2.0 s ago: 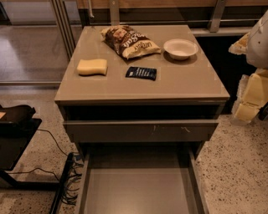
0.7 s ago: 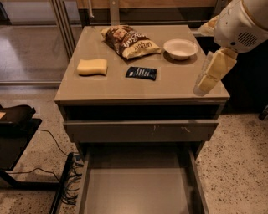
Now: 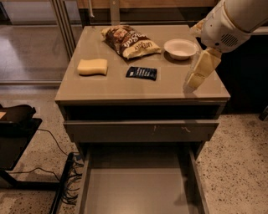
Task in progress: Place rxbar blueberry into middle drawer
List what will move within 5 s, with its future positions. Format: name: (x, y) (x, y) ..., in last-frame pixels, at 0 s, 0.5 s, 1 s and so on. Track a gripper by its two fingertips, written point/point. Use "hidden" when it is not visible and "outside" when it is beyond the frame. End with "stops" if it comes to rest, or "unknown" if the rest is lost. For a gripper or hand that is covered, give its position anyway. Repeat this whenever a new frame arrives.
robot gripper with yellow fingers: (187, 91)/(190, 32) (179, 87)/(184, 34) (170, 84)/(176, 37) (160, 82)/(166, 41) (154, 84)/(159, 48) (149, 86)/(153, 52) (145, 88)/(150, 56) (144, 88)/(149, 60) (143, 85)/(147, 63) (142, 83)/(145, 66) (142, 80)/(144, 68)

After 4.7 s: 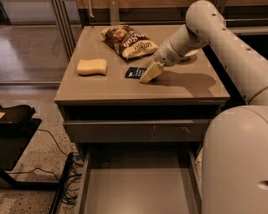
dark blue rxbar blueberry bar: (140, 74) (140, 75) (145, 76) (154, 79) (162, 87) (167, 105) (165, 119) (163, 128) (162, 146) (161, 162) (160, 165)
robot gripper with yellow fingers: (142, 82)/(144, 67) (142, 80)/(144, 68) (147, 80)/(150, 69) (157, 83)/(159, 70) (165, 94)/(168, 79) (169, 114)/(173, 97) (167, 127)/(171, 111) (165, 136)/(169, 120) (163, 154)/(167, 139) (162, 169)/(167, 156) (161, 171)/(166, 159)

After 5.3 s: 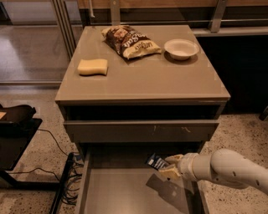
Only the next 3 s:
dark blue rxbar blueberry bar: (159, 165) (158, 169) (155, 173) (152, 176) (151, 177) (151, 176) (152, 179)
robot gripper with yellow fingers: (160, 171)/(165, 160) (158, 175)/(163, 164) (156, 180)/(161, 168) (152, 183)/(158, 172) (151, 184)/(157, 173) (151, 183)/(156, 171) (151, 184)/(157, 170)

